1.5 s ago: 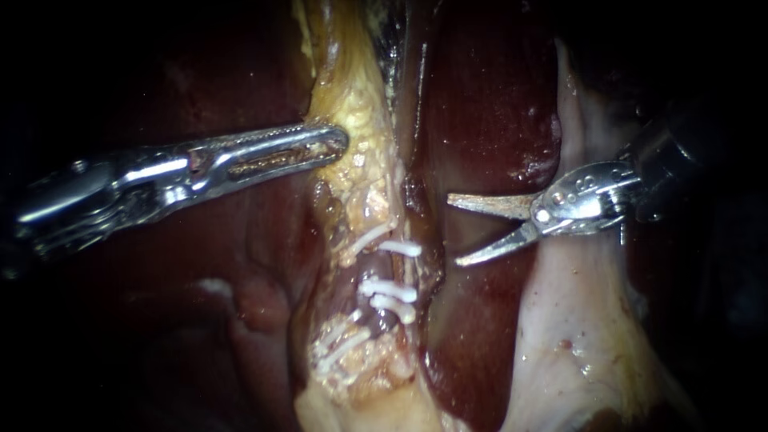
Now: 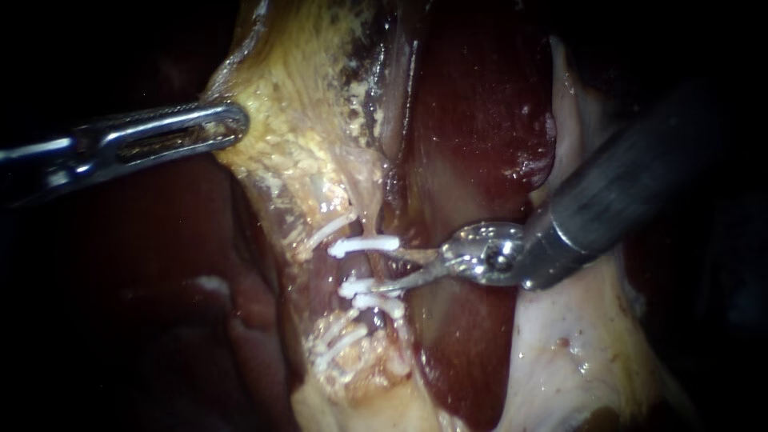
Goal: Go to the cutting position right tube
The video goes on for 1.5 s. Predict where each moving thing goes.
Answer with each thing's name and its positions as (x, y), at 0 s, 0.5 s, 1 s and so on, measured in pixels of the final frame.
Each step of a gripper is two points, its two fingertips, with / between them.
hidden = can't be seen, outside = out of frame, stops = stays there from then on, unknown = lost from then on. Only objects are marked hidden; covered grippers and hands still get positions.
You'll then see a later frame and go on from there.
right gripper: (382, 251)/(370, 289) (352, 262)/(350, 304) (330, 270)/(342, 318) (314, 269)/(326, 317)

